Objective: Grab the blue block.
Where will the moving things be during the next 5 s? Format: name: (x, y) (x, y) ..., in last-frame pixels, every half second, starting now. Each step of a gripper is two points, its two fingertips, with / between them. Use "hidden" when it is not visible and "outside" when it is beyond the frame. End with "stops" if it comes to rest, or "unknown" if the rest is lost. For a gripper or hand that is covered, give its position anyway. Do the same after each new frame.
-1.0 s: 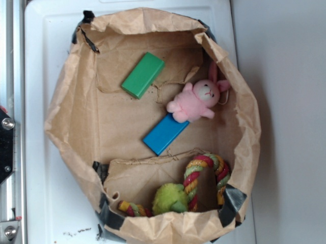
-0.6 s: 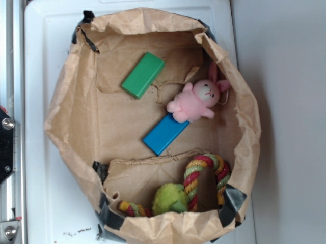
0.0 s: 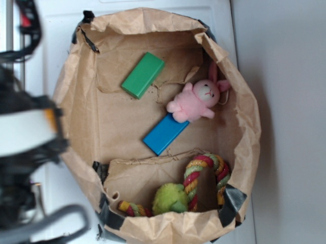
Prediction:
black robot gripper: (38, 130)/(38, 180) (91, 104)/(98, 161) (125, 86)/(135, 145) (130, 86)/(142, 140) (130, 86)/(142, 140) (140, 93)/(152, 141) (151, 101)/(164, 142) (155, 105)/(170, 143) (159, 108)/(177, 142) (161, 113)/(178, 142) (161, 120)/(176, 144)

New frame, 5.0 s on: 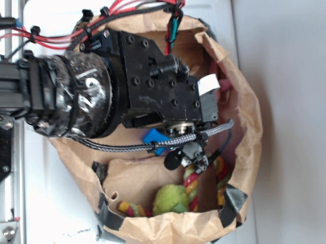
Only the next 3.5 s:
blue block: (166, 133) (177, 136) (187, 140) (140, 149) (139, 143) (186, 120) (179, 109) (156, 103)
pink plush bunny: (197, 100) (202, 98) (207, 97) (202, 95) (199, 95) hidden hidden (199, 95)
fuzzy green plush toy: (170, 200) (173, 199) stops
black robot gripper: (161, 120)/(176, 144) (174, 123)/(187, 146) (187, 125)/(198, 148) (142, 134)/(152, 158) (143, 126)/(154, 155) (190, 102)/(202, 135) (181, 91)/(191, 127) (159, 84)/(168, 121)

